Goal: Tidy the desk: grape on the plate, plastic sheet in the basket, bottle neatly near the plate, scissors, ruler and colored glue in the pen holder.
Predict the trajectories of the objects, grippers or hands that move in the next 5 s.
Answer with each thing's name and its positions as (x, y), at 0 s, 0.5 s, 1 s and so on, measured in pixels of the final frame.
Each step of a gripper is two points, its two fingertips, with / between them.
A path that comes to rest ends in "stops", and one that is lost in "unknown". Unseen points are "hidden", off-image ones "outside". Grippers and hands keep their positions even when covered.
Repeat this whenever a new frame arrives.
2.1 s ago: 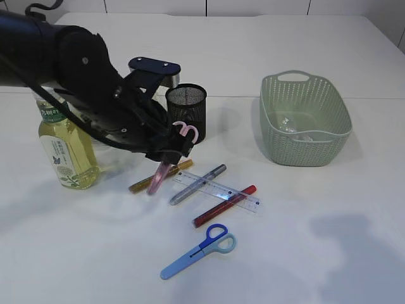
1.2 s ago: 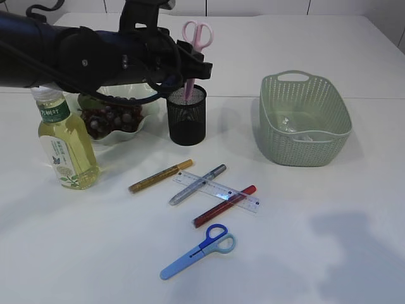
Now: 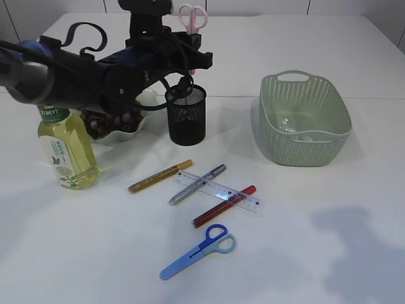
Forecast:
pink scissors: (192, 37) (184, 63) (184, 67) (184, 73) (184, 92) (184, 111) (184, 111) (184, 111) hidden hidden hidden
robot's left gripper: (193, 39)/(203, 40) (185, 60)/(194, 62) (185, 66)/(194, 68) (184, 67)/(194, 68) (184, 73)/(195, 75) (185, 75)/(196, 76) (177, 73)/(189, 75) (182, 96)/(194, 102) (183, 156)/(196, 165) (200, 198)/(214, 211) (192, 223)/(207, 240)

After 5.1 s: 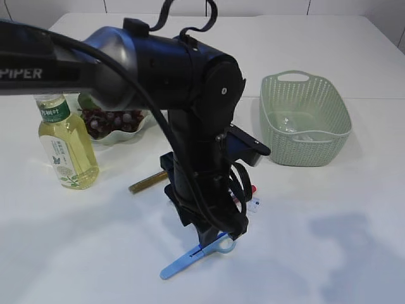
robot's left gripper: (193, 224)/(208, 242) (196, 235)/(211, 254) (195, 239)/(210, 257) (195, 239)/(209, 257) (195, 242)/(209, 260) (194, 245)/(209, 263) (195, 247)/(208, 264) (201, 250)/(208, 259) (202, 252)/(209, 261) (205, 251)/(212, 260) (201, 256)/(208, 264)

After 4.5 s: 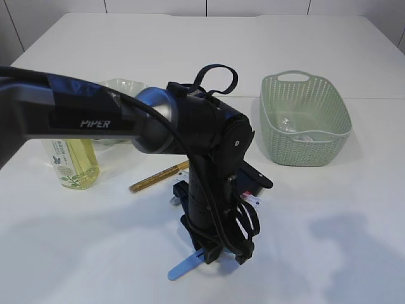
blue scissors: (206, 253) (206, 252) (207, 249) (205, 217) (206, 178) (223, 134) (224, 92) (212, 52) (200, 27) (193, 47) (192, 67)
robot's left gripper: (205, 251)/(212, 260) (201, 256)/(208, 264) (208, 244)/(216, 252) (210, 224)/(218, 231) (201, 180)/(210, 185) (221, 136)/(230, 141) (219, 88)/(228, 92) (204, 28)/(213, 31) (202, 29)/(211, 31) (192, 47)/(201, 49) (193, 63)/(201, 65)

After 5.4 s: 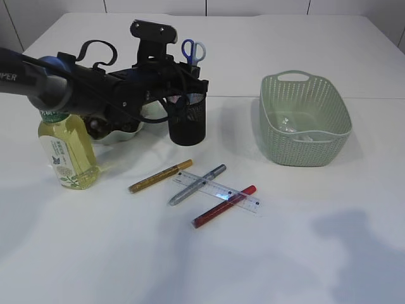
blue scissors: (191, 72) (188, 85) (182, 112) stops
robot's left gripper: (194, 71)/(201, 72) (193, 69)/(202, 71) (191, 76)/(201, 78) (171, 48)/(183, 51) (100, 40)/(116, 41) outside/(16, 33) outside outside stops
robot's right gripper: outside outside outside outside outside (325, 187)/(359, 168) (257, 148)/(284, 132) (235, 164)/(259, 147) (213, 182)/(232, 162) (202, 186)/(220, 166) (203, 190)/(221, 171)

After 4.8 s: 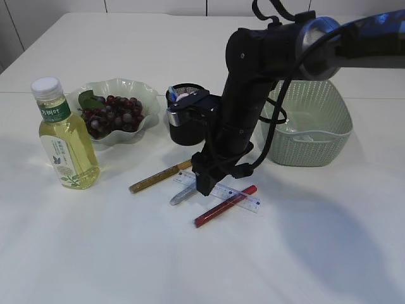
robot's right gripper: (201, 190)/(220, 171) (204, 188)/(222, 168) (202, 183)/(220, 164) (204, 191)/(222, 172) (205, 201)/(223, 182) (204, 202)/(222, 183) (206, 198)/(219, 186) (207, 197)/(218, 188) (208, 195)/(219, 186) (210, 197)/(221, 189) (211, 199)/(223, 192)

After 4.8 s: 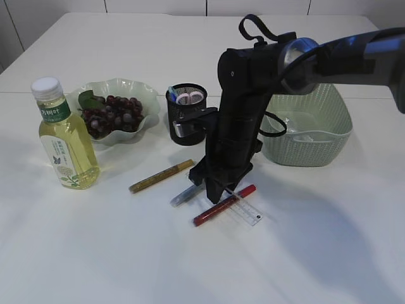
clear plastic ruler: (225, 195) (222, 188) (219, 182) (219, 179) (222, 181) (210, 136) (196, 65) (188, 33) (181, 29) (181, 34) (181, 41)
robot's right gripper: (211, 199)/(223, 191) (211, 199)/(223, 192) (207, 189)/(220, 182) (200, 181)/(214, 174) (207, 183)/(221, 175) (197, 138)/(212, 131) (180, 52)/(197, 47) (174, 28)/(191, 24) (169, 24)/(185, 20) (170, 33)/(186, 29) (172, 40)/(187, 36)

